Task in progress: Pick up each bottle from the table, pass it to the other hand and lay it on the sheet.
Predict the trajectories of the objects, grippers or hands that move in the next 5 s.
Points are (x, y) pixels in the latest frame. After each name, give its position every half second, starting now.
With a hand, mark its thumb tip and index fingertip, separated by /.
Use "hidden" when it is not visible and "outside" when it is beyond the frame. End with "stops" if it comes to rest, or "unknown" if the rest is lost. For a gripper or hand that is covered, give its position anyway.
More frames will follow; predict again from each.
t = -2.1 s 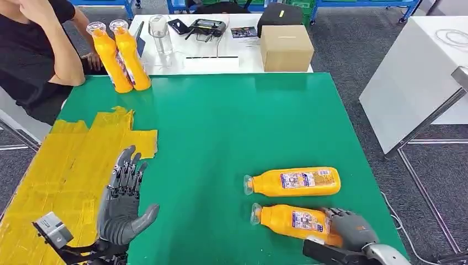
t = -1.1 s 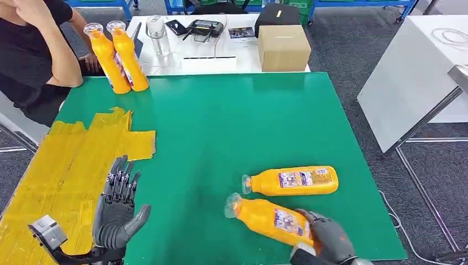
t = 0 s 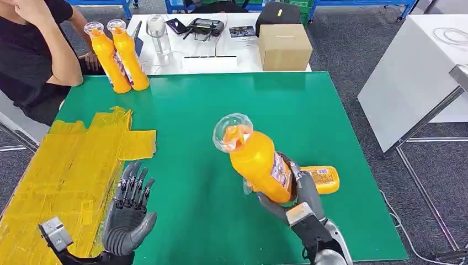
orange juice bottle: (257, 161) (207, 152) (172, 168) (158, 177) (150, 191) (144, 206) (144, 209) (135, 202) (109, 188) (112, 189) (102, 198)
left robot hand: (154, 214)/(153, 179) (158, 211)/(157, 173) (160, 212)/(156, 178) (158, 209)/(153, 180) (157, 211)/(154, 182) (155, 213)/(155, 183) (156, 215)/(158, 188) (146, 203)/(144, 183) (138, 193)/(120, 165) (135, 213)/(136, 172) (128, 214)/(135, 184)
right robot hand: (259, 195)/(278, 154) (224, 186)/(233, 143) (202, 199)/(200, 156) (189, 204)/(187, 164) (183, 214)/(178, 176) (179, 226)/(171, 189) (179, 230)/(171, 192) (205, 209)/(215, 157) (243, 201)/(264, 142) (247, 213)/(272, 152) (246, 212)/(268, 149)

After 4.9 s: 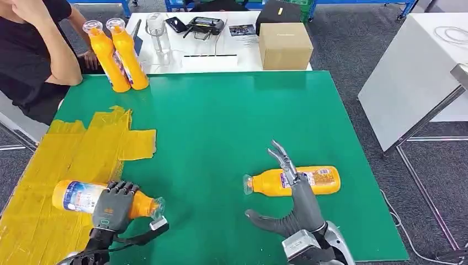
orange juice bottle: (105, 199) (92, 194) (95, 182) (106, 171) (116, 164) (119, 167) (119, 167) (72, 94) (70, 70) (83, 64) (91, 60)
left robot hand: (130, 216)/(137, 186) (118, 209)/(125, 178) (112, 201)/(118, 169) (111, 199)/(119, 169) (111, 202)/(123, 174) (87, 198)/(117, 168) (75, 193)/(115, 160) (75, 189)/(115, 154) (76, 186)/(116, 150) (76, 183)/(117, 147) (77, 179)/(119, 144)
right robot hand: (246, 212)/(268, 149) (246, 210)/(267, 147) (245, 207)/(265, 146) (246, 208)/(264, 148) (249, 212)/(264, 154) (280, 226)/(291, 173) (311, 222)/(321, 176) (314, 207)/(326, 167) (311, 200)/(322, 163) (309, 195)/(316, 161) (306, 191)/(310, 160)
human hand on the left: (15, 5)/(17, 0) (17, 6)/(18, 0) (19, 7)/(20, 0) (33, 15)/(36, 12) (55, 27)/(61, 32) (85, 119)/(74, 136) (93, 148)/(82, 174) (71, 95)/(93, 112) (62, 72)/(87, 80) (58, 59)/(76, 60) (71, 42)/(83, 40)

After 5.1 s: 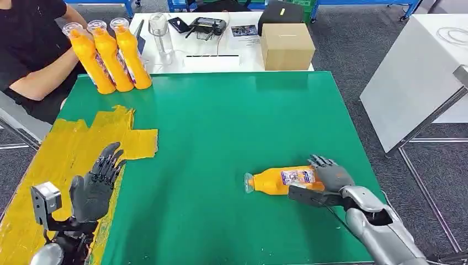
orange juice bottle: (294, 180) (295, 179) (292, 173) (265, 166) (244, 155) (206, 145) (158, 173) (130, 193) (125, 197) (128, 196) (122, 196)
left robot hand: (77, 177)/(119, 143) (86, 170)/(127, 140) (86, 168)/(127, 139) (81, 191)/(113, 150) (113, 203)/(121, 152) (138, 208)/(131, 152) (142, 208)/(129, 150) (136, 208)/(122, 149) (134, 208)/(114, 163) (144, 206)/(113, 172) (141, 206)/(116, 173)
right robot hand: (306, 190)/(309, 160) (307, 190)/(310, 164) (304, 187)/(310, 163) (268, 197)/(284, 159) (246, 191)/(264, 152) (216, 182)/(231, 142) (190, 199)/(192, 160) (174, 213)/(167, 174) (170, 216)/(160, 177) (172, 225)/(167, 174) (190, 225)/(184, 167)

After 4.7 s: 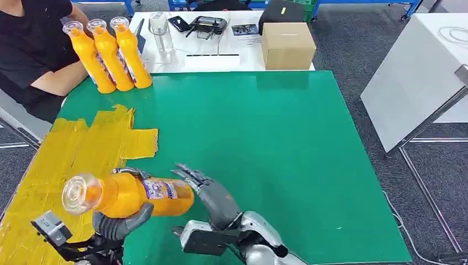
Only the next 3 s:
orange juice bottle: (130, 195) (116, 197) (102, 198) (96, 196) (104, 186) (108, 184) (107, 187)
left robot hand: (150, 205)/(114, 171) (135, 207)/(116, 175) (121, 210)/(119, 179) (115, 209)/(122, 174) (113, 202)/(122, 168) (111, 196)/(120, 163) (94, 189)/(115, 150)
right robot hand: (174, 231)/(171, 171) (200, 222)/(193, 163) (226, 213)/(214, 155) (237, 207)/(222, 151) (236, 205)/(221, 149) (236, 208)/(222, 152) (252, 222)/(244, 154)
human hand on the left: outside outside outside outside outside (64, 29)/(75, 29) (71, 103)/(63, 107)

